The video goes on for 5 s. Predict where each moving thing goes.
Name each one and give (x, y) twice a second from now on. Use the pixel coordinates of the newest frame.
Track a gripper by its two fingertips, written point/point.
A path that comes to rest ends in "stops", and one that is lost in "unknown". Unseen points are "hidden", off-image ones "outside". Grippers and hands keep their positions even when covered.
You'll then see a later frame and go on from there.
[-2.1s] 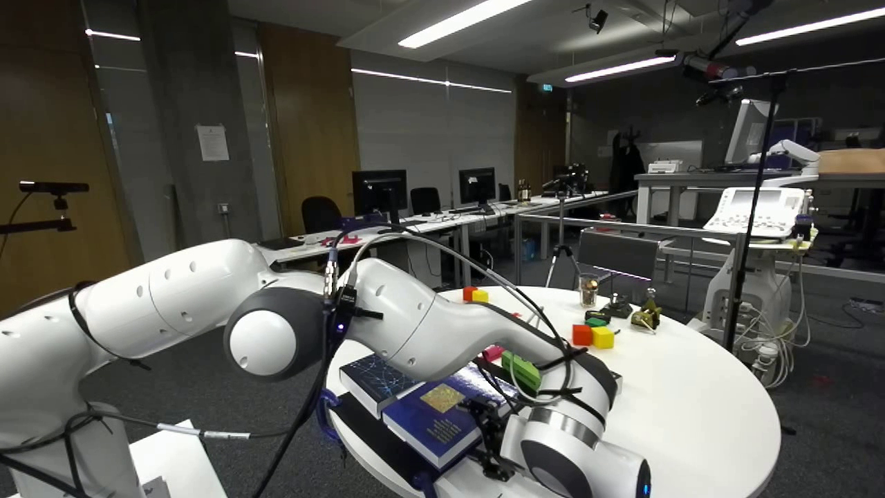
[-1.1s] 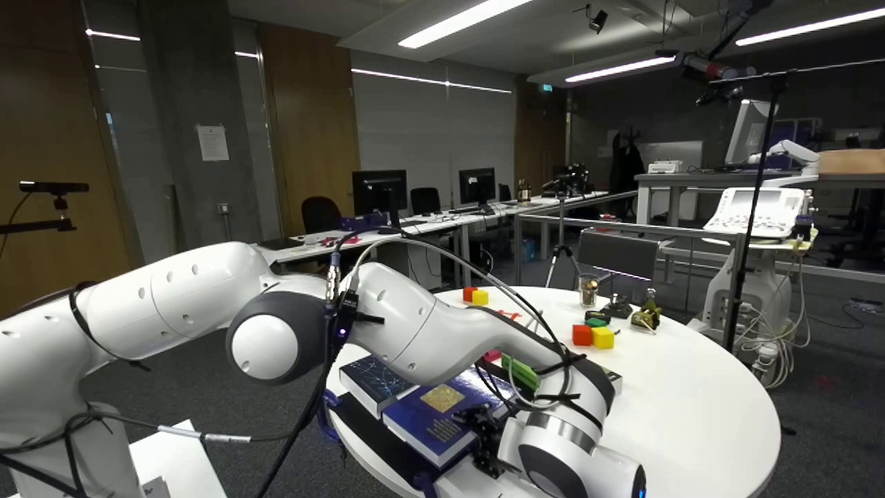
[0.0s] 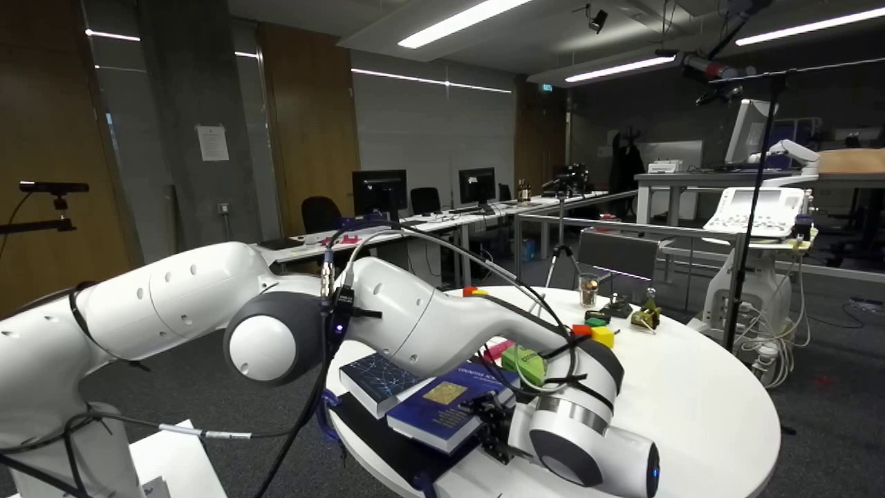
blue hardcover book: (452, 403) (449, 391) (447, 389) (439, 377) (428, 363) (413, 358) (402, 355) (396, 353) stops
gripper: (460, 410)/(464, 429) (459, 396)/(464, 414) (456, 392)/(461, 411) (450, 378)/(454, 396) (438, 362)/(443, 379) (423, 357)/(428, 373) (408, 356)/(412, 372) (396, 348)/(400, 364) stops

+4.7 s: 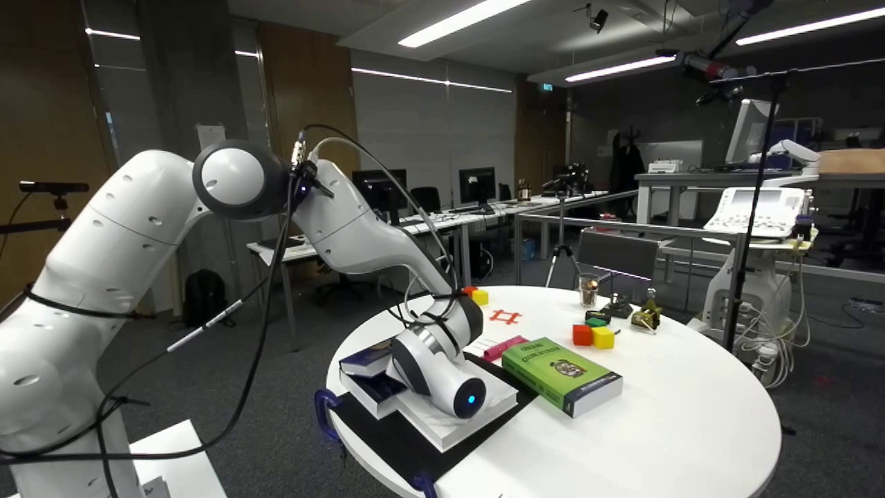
gripper: (390, 349)/(395, 364) (392, 347)/(396, 362) (392, 350)/(396, 364) (390, 351)/(395, 366) (386, 354)/(391, 369) (382, 353)/(392, 378) (374, 357)/(393, 385) (370, 364)/(394, 389) (371, 371)/(398, 393) stops

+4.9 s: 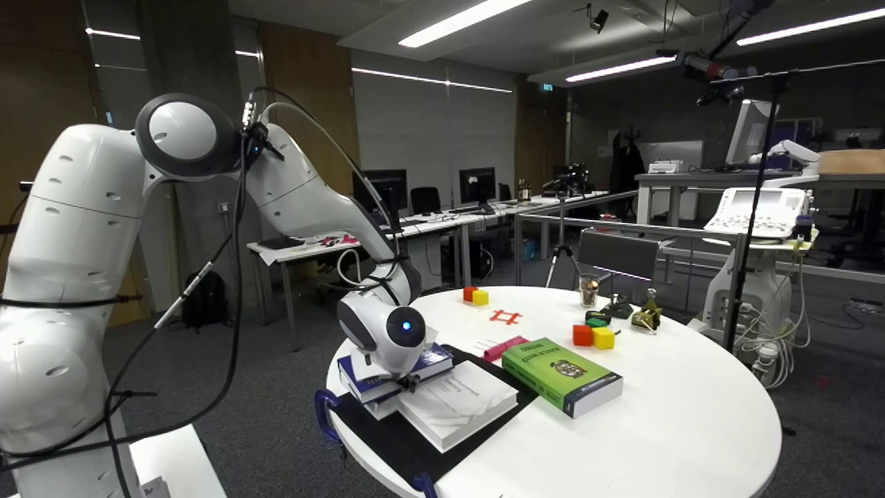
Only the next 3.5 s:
gripper: (372, 371)/(402, 388) (368, 373)/(402, 381) (365, 379)/(400, 380) (365, 383)/(401, 382) (391, 382)/(428, 377) (423, 391)/(463, 379) (434, 354)/(479, 354) (449, 302)/(495, 311)

